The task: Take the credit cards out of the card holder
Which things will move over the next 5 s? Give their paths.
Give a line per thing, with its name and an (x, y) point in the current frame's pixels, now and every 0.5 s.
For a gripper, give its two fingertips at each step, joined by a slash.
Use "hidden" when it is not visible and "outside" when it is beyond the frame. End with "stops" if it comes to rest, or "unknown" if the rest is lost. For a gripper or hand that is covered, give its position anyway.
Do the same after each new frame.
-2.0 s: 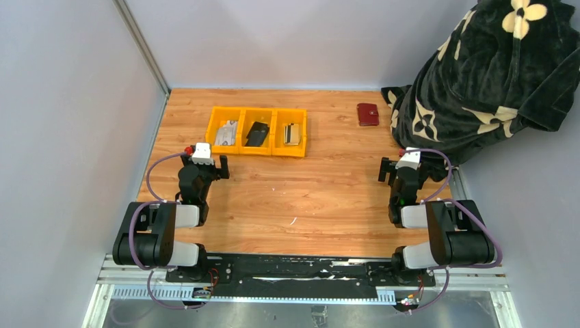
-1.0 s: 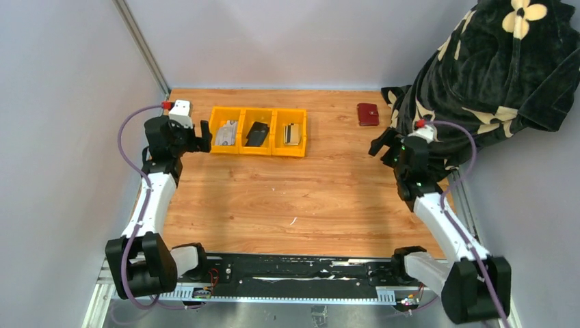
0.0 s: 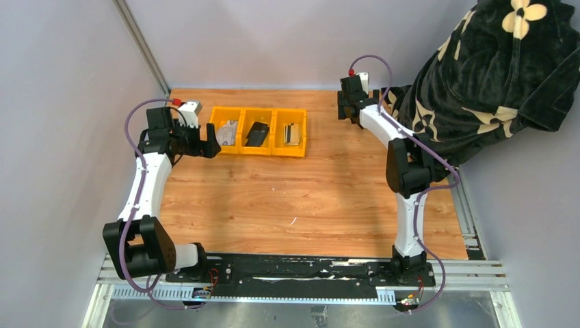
red card holder: hidden (368, 114) (368, 114) (367, 125) (344, 164) (327, 187) (315, 203) (307, 214) stops
yellow three-compartment bin: (257, 131) (257, 131) (257, 131) (257, 131) (257, 131) (257, 131) (257, 131) (263, 135) (278, 149) (285, 161) (290, 161)
robot's left gripper: (197, 144)/(220, 148) (200, 146)/(222, 150) (196, 145)/(219, 150) (194, 146)/(217, 151) (187, 135)/(211, 137) (194, 133)/(210, 133) (203, 127)/(214, 127) (213, 130)/(215, 130) (228, 145)/(231, 146) (233, 157)/(235, 157) (240, 163)/(242, 163)
robot's right gripper: (349, 115)/(372, 114) (354, 116)/(376, 117) (356, 114)/(374, 116) (363, 118)/(367, 118) (338, 157)/(343, 156) (319, 202)/(324, 201) (300, 213)/(316, 210) (302, 180)/(321, 179) (317, 144)/(334, 145) (329, 150)/(346, 151) (337, 162)/(348, 162)

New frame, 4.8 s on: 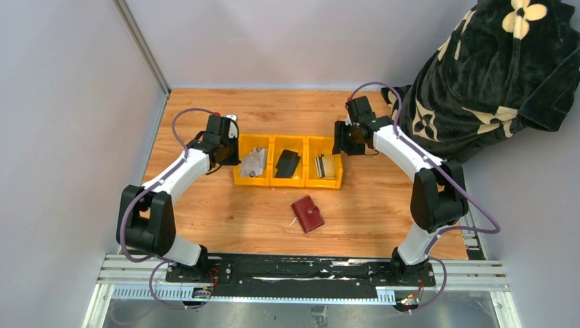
red card holder: (307, 214) (307, 214) (307, 214) (307, 214) (307, 214) (307, 214) (290, 189) (276, 176) (267, 172) (258, 171) (254, 170)
robot's left gripper: (236, 160)/(238, 160) (241, 160)/(246, 160) (226, 147)/(251, 148) (215, 145)/(240, 149) (214, 144)/(240, 148) (219, 147)/(244, 151) (237, 167)/(257, 171) (252, 167)/(266, 170) (259, 166)/(262, 166) (254, 165)/(256, 166) (247, 162)/(249, 162)
robot's right gripper: (334, 153)/(347, 154) (342, 161)/(353, 161) (324, 168)/(346, 167) (301, 220)/(323, 213) (296, 225)/(318, 215) (302, 221)/(317, 215) (288, 204)/(304, 197) (269, 188)/(285, 181) (258, 186)/(274, 177) (271, 173)/(289, 165) (259, 171)/(275, 166)

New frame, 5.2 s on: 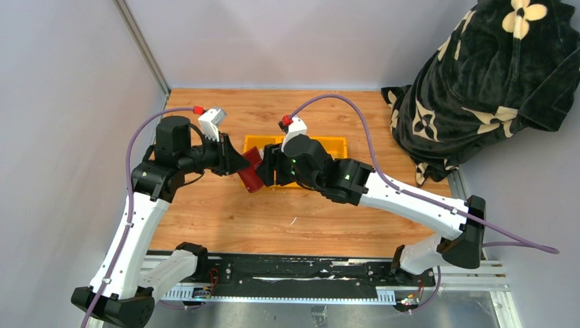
red card holder: (253, 169) (253, 169) (253, 168) (254, 166) (255, 169) (257, 169) (260, 166) (262, 164) (263, 161) (266, 163) (275, 156)
robot's left gripper: (247, 162)/(249, 163) (247, 162)/(249, 162) (248, 161)/(250, 161) (248, 159)/(250, 159) (249, 163)/(251, 164) (251, 163)/(252, 163) (253, 159)/(255, 159) (255, 155)/(256, 156) (255, 153)/(256, 154) (256, 156)/(256, 157) (248, 168)/(256, 184)
robot's right gripper: (256, 171)/(272, 166) (251, 167)/(265, 162) (258, 163)/(262, 161) (260, 160)/(260, 160) (280, 159)/(293, 155) (277, 182)/(294, 171) (266, 176)/(280, 166) (276, 163)/(283, 157) (277, 154)/(280, 150) (278, 143)/(278, 143) (273, 140)/(273, 140)

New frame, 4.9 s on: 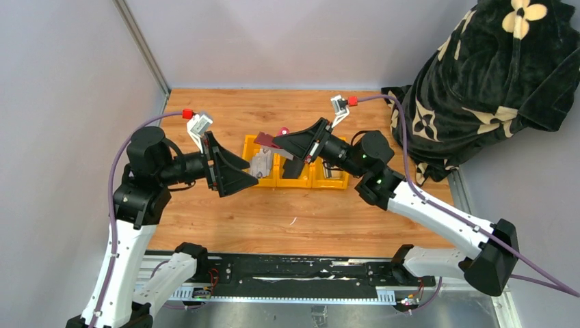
red card holder: (275, 147) (274, 191) (269, 170) (266, 177) (265, 182) stops
robot's left gripper: (249, 165)/(257, 180) (237, 165)/(250, 189) (240, 171)/(250, 193) (247, 184)/(248, 185) (250, 178)/(250, 178) (246, 182)/(246, 182) (247, 183)/(247, 183) (247, 183)/(247, 183) (246, 181)/(246, 182) (248, 181)/(248, 181) (248, 171)/(247, 194)
robot's right gripper: (273, 139)/(273, 139) (272, 151)/(272, 151) (252, 164)/(252, 164) (242, 169)/(242, 168) (292, 184)/(299, 159) (294, 212)/(299, 185) (287, 208)/(290, 181) (282, 199)/(283, 179) (273, 181)/(274, 161) (272, 180)/(269, 162) (270, 171)/(270, 171)

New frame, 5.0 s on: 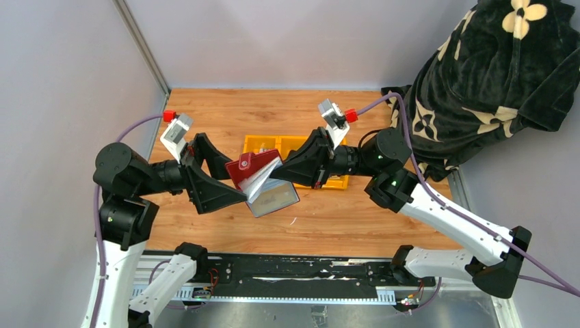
red card holder: (264, 182) (267, 175) (261, 175) (258, 167) (258, 163) (258, 161) (257, 159) (258, 160) (258, 163) (258, 165) (252, 160)
robot's left gripper: (249, 172)/(247, 194) (242, 174)/(246, 198) (244, 165)/(246, 170) (246, 162)/(246, 162) (246, 157)/(246, 158) (247, 159)/(247, 159) (246, 158)/(246, 158) (246, 158)/(246, 158) (246, 160)/(246, 160) (245, 157)/(247, 165) (218, 158)/(239, 190)
robot's right gripper: (270, 171)/(270, 171) (273, 163)/(273, 163) (265, 164)/(265, 164) (261, 173)/(261, 168) (287, 190)/(286, 184) (282, 184)/(283, 181) (282, 177)/(283, 174) (279, 167)/(281, 162) (275, 173)/(276, 164) (263, 166)/(263, 166) (259, 155)/(260, 155)

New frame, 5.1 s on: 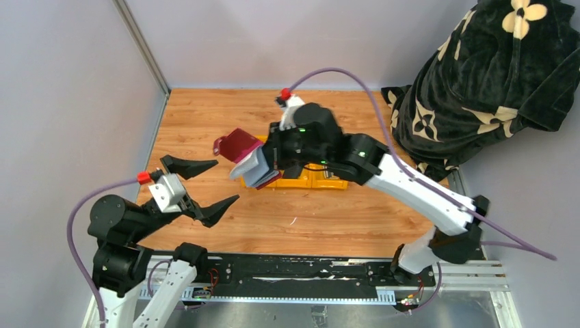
red card holder: (250, 159) hidden (223, 174) (228, 176) (234, 173) (237, 180) (240, 185) (244, 192) (257, 203) (259, 206) (262, 200)
robot's left gripper: (218, 159)/(239, 192) (205, 159)/(233, 183) (211, 156)/(238, 181) (179, 151)/(214, 166) (184, 150)/(218, 167) (215, 157)/(238, 183) (224, 173)/(233, 186) (233, 189)/(233, 190) (246, 203)/(246, 204) (247, 212)/(247, 213) (247, 192)/(249, 216)
robot's right gripper: (255, 158)/(256, 158) (240, 155)/(241, 155) (230, 156)/(231, 156) (231, 160)/(232, 159) (237, 159)/(238, 159) (237, 176)/(238, 175) (242, 183)/(242, 182) (244, 188)/(245, 187) (250, 215)/(253, 194) (238, 198)/(238, 198) (252, 178)/(252, 178)

